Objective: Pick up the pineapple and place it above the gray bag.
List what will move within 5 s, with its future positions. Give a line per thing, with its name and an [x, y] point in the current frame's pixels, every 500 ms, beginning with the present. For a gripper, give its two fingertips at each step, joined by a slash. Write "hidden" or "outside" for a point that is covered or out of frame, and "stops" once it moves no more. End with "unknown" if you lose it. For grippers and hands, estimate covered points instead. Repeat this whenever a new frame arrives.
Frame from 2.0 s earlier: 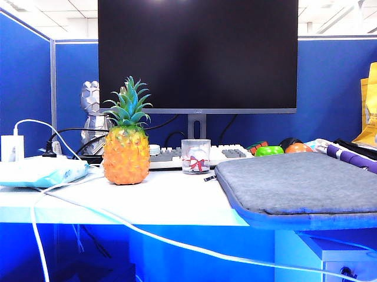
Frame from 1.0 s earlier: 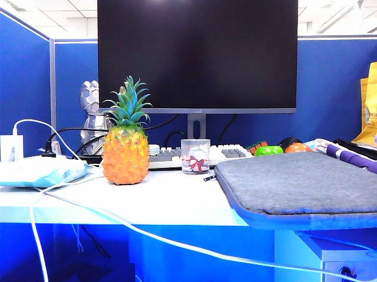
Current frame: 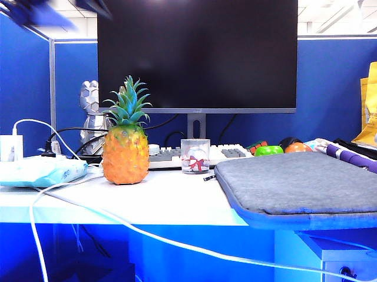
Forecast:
pineapple: [127, 137] [127, 137] [129, 137] [136, 136] [144, 137] [187, 93] [236, 69] [270, 87] [274, 90] [286, 112] [292, 127]
robot's left gripper: [85, 27]/[117, 14] [111, 94]/[140, 81] [127, 110]/[155, 101] [140, 112]/[148, 111] [153, 110]/[155, 110] [181, 60]/[183, 59] [246, 16]/[247, 15] [266, 61]/[268, 60] [280, 52]/[281, 51] [294, 94]/[295, 93] [295, 98]/[296, 97]

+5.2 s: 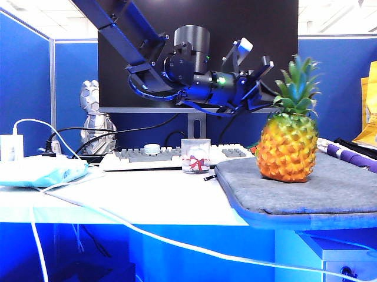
pineapple: [290, 127] [283, 128] [284, 128] [284, 128] [284, 127] [280, 128] [283, 128] stops
robot's left gripper: [290, 99]/[291, 98] [278, 103]/[279, 102] [279, 106]/[280, 104] [272, 112]/[284, 103] [257, 124]/[284, 103] [251, 113]/[275, 90] [231, 112]/[254, 89] [198, 32]/[221, 5] outside outside outside

